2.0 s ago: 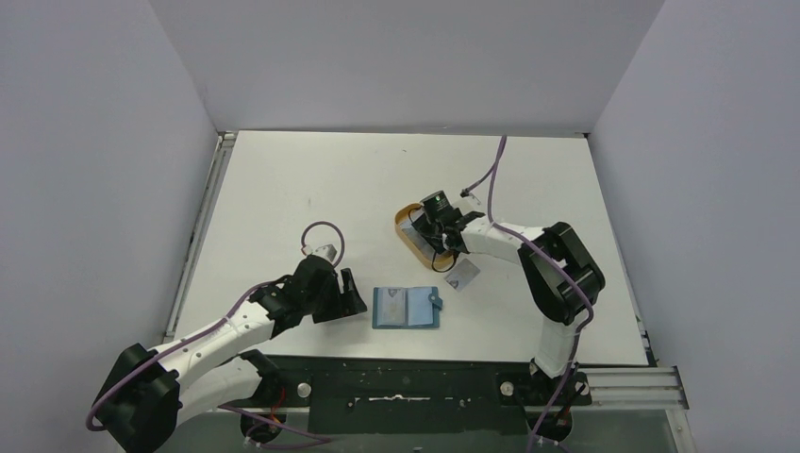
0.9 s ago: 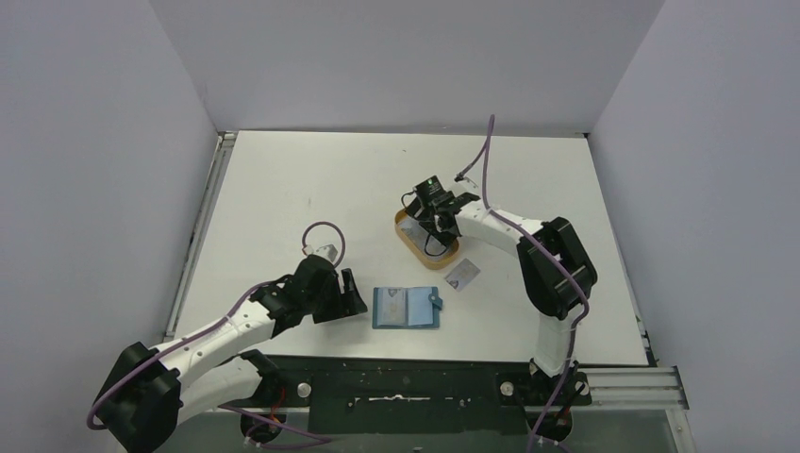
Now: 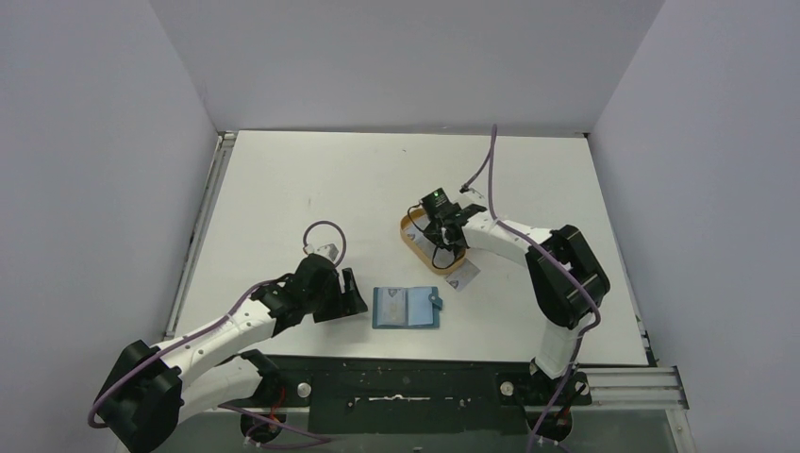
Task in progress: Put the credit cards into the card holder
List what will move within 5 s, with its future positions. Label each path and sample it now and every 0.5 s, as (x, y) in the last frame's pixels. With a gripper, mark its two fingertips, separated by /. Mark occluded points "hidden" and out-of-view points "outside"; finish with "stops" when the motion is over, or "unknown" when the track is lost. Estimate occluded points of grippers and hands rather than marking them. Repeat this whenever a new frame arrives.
robot's left gripper: (346, 313)/(366, 308) (344, 305)/(366, 300) (340, 308)/(373, 308) (335, 311)/(368, 309) (328, 312)/(358, 305) (332, 318)/(362, 311) (346, 322)/(369, 316) (371, 312)/(388, 308) (389, 315)/(398, 313) (399, 323)/(402, 322) (394, 324)/(397, 324)
robot's right gripper: (432, 236)/(432, 237) (430, 234)/(444, 241) (440, 259)/(467, 258) (449, 286)/(476, 281) (419, 296)/(447, 286) (429, 297)/(445, 292) (452, 292)/(453, 292) (456, 296)/(456, 296) (453, 292)/(454, 292) (424, 293)/(425, 293) (382, 301)/(383, 300)

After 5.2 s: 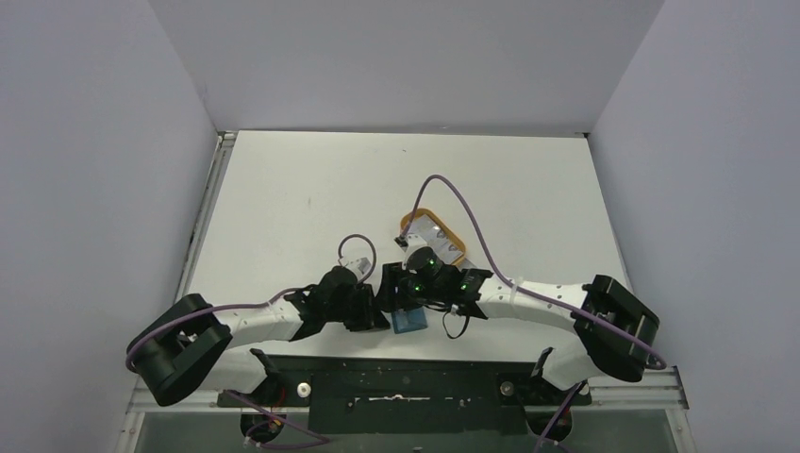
robot's left gripper: (388, 326)/(390, 325) (376, 326)/(378, 325) (363, 315)/(376, 312) (362, 314)/(382, 308) (366, 309)/(388, 304) (378, 303)/(394, 300) (389, 305)/(389, 304) stops
robot's right gripper: (374, 304)/(389, 300) (386, 291)/(411, 282) (445, 294)/(450, 293) (413, 312)/(420, 310) (403, 315)/(418, 311) (402, 315)/(418, 311) (400, 312)/(418, 307) (414, 310)/(437, 312) (402, 307)/(416, 312) (403, 314)/(410, 316) (405, 316)/(407, 317)

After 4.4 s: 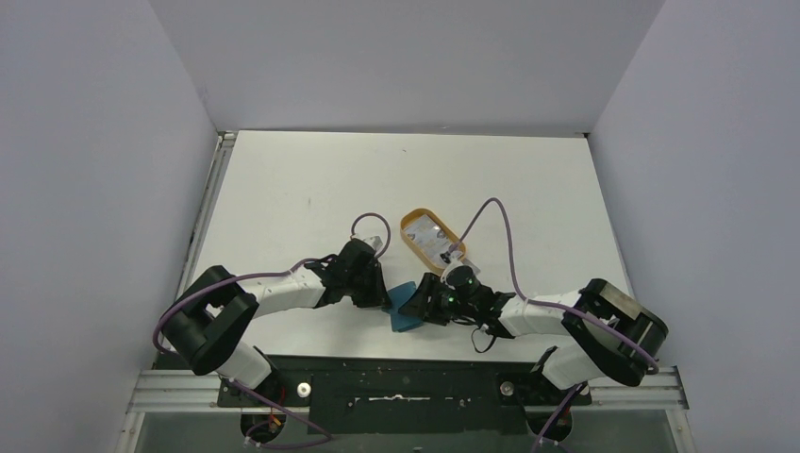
blue card holder: (405, 307) (406, 307) (433, 288) (478, 261) (467, 220) (430, 218) (410, 231) (411, 234) (411, 229) (411, 228) (401, 224)
robot's left gripper: (391, 305)/(392, 305) (391, 305)/(392, 305) (347, 293)/(377, 289) (304, 286)/(336, 276) (333, 252)/(363, 249) (335, 194)/(362, 194) (368, 214)/(382, 222) (377, 224)/(391, 231) (384, 235)/(395, 233) (391, 234)/(403, 230) (399, 231)/(400, 230)
robot's right gripper: (400, 311)/(410, 315) (405, 316)/(408, 317) (421, 300)/(425, 300) (482, 279)/(486, 277) (475, 230)/(480, 228) (443, 193)/(448, 190) (420, 242)/(423, 240) (429, 240)/(432, 238) (425, 236)/(428, 234) (426, 235)/(428, 233) (418, 242)/(427, 234)

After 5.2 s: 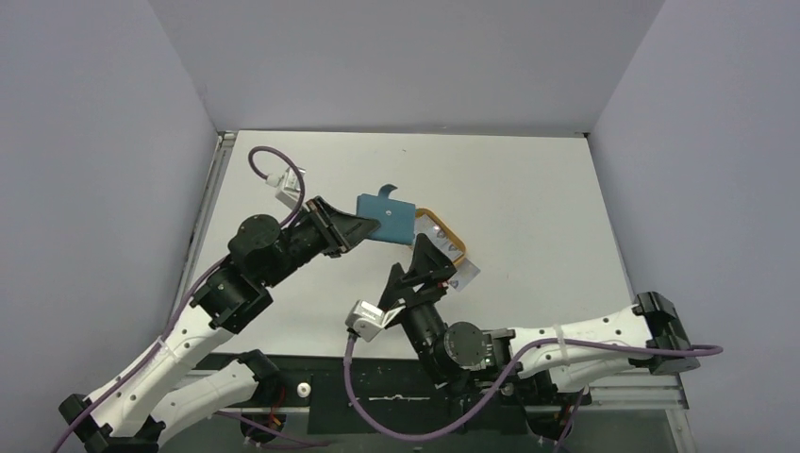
blue card holder: (385, 219) (380, 248) (385, 263) (391, 265) (388, 263) (385, 253) (384, 241) (383, 240) (383, 244) (368, 246) (365, 254)
robot's left gripper: (375, 221)/(377, 221) (352, 237)/(353, 238) (369, 267)/(369, 270) (374, 264)/(374, 267) (374, 264)/(374, 267) (373, 253)/(369, 277) (377, 243)/(377, 252) (382, 243)/(382, 245) (378, 248)/(379, 248) (363, 250)/(365, 250) (360, 257)/(361, 258)
robot's right gripper: (397, 262)/(420, 235) (418, 212)/(446, 185) (425, 255)/(419, 232) (410, 290)/(403, 273) (405, 276)/(403, 271) (405, 262)/(405, 259) (402, 254)/(403, 251) (401, 253)/(401, 250) (415, 264)/(423, 250) (424, 226)/(439, 216) (387, 241)/(399, 233)

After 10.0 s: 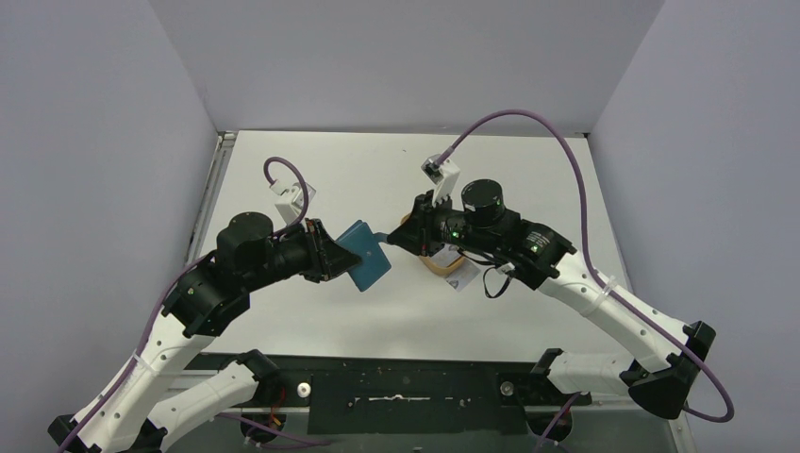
blue card holder: (364, 255) (364, 255) (370, 251) (375, 249) (378, 250) stops
robot's left gripper: (358, 258)/(360, 258) (358, 258)/(360, 258) (366, 251)/(368, 251) (370, 251)/(371, 251) (374, 252)/(376, 252) stops
robot's right gripper: (390, 236)/(391, 235) (392, 237)/(392, 236) (394, 244)/(394, 244) (392, 243)/(392, 243) (390, 245)/(390, 245) (390, 242)/(390, 242) (388, 245)/(389, 245) (388, 248)/(388, 248) stops

